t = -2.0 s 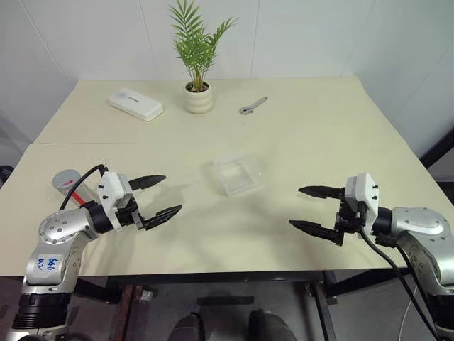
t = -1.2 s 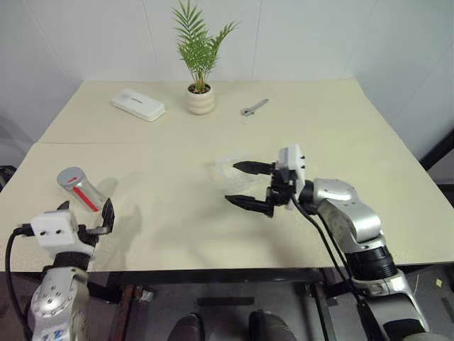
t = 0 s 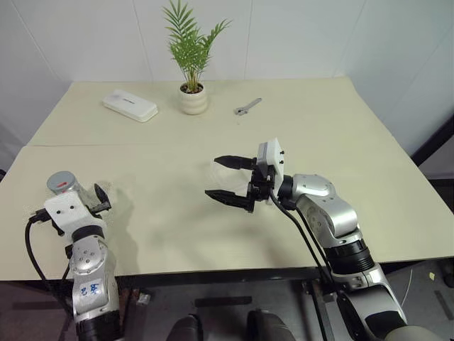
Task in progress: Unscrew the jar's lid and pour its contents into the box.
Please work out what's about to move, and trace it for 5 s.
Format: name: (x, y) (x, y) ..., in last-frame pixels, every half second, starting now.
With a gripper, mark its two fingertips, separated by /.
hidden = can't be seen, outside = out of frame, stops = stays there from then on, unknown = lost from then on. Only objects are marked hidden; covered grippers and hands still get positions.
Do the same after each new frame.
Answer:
silver jar with red stripe: (73, 194) (68, 195) (77, 190) (168, 183) (194, 184) (195, 183) (202, 190) (203, 195) (187, 188) stops
gray lid with red arrow: (62, 183) (56, 183) (68, 177) (164, 167) (192, 167) (193, 167) (200, 174) (200, 178) (184, 171) (189, 172) (185, 171)
left gripper: (55, 193)/(95, 183) (48, 188)/(88, 175) (62, 183)/(87, 176) (169, 174)/(186, 183) (198, 176)/(211, 189) (200, 176)/(213, 189) (214, 183)/(223, 200) (218, 186)/(226, 206) (206, 177)/(209, 196) stops
right gripper: (214, 160)/(205, 191) (212, 164)/(206, 199) (211, 167)/(204, 201) (202, 144)/(190, 178) (194, 148)/(179, 178) (191, 154)/(175, 177) (191, 162)/(191, 189) (191, 161)/(201, 195) (178, 148)/(181, 189) (170, 145)/(162, 182) (209, 130)/(201, 160)

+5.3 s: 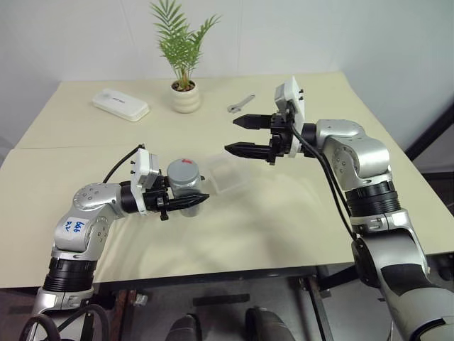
silver jar with red stripe: (187, 189) (187, 189) (187, 190) (186, 187) (185, 185) (183, 186) (182, 186) (183, 187) (184, 188) (183, 183) (186, 162)
gray lid with red arrow: (183, 171) (184, 172) (184, 172) (184, 169) (182, 168) (179, 169) (178, 169) (187, 146) (238, 128) (299, 163) (303, 180)
left gripper: (205, 178)/(210, 195) (205, 178)/(211, 196) (205, 178)/(211, 197) (204, 176)/(210, 194) (202, 175)/(208, 192) (200, 175)/(206, 192) (199, 175)/(205, 193) (200, 176)/(206, 193) (201, 177)/(207, 194) (200, 171)/(207, 187) (200, 152)/(209, 166)
right gripper: (233, 121)/(224, 147) (209, 134)/(201, 164) (175, 148)/(165, 183) (182, 147)/(174, 180) (198, 147)/(190, 177) (196, 149)/(190, 179) (181, 152)/(176, 183) (181, 134)/(175, 156) (233, 119)/(225, 131) (303, 152)/(285, 162) (302, 162)/(281, 178)

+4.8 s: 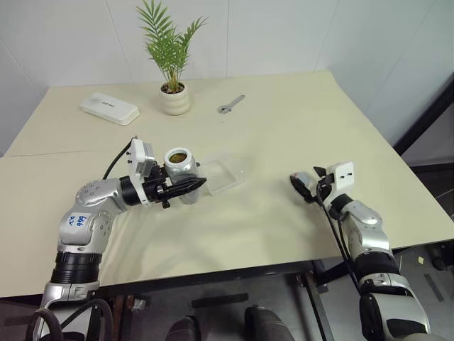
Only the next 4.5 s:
silver jar with red stripe: (183, 175) (191, 142) (201, 133) (211, 121) (194, 130) (160, 148) (101, 156) (72, 170) (74, 177) (75, 176)
small brown piece: hidden hidden hidden (234, 170) (233, 173) (232, 178) stops
left gripper: (200, 163)/(207, 179) (199, 136)/(211, 147) (211, 123)/(216, 129) (223, 124)/(230, 116) (198, 131)/(211, 129) (150, 144)/(172, 150) (89, 155)/(117, 152) (60, 171)/(91, 167) (63, 183)/(96, 185) (86, 195)/(113, 217)
right gripper: (314, 167)/(289, 176) (285, 156)/(269, 181) (282, 153)/(265, 179) (278, 153)/(260, 176) (273, 155)/(257, 180) (267, 158)/(255, 187) (263, 158)/(255, 190) (261, 159)/(254, 191) (260, 159)/(254, 192) (265, 162)/(258, 194)

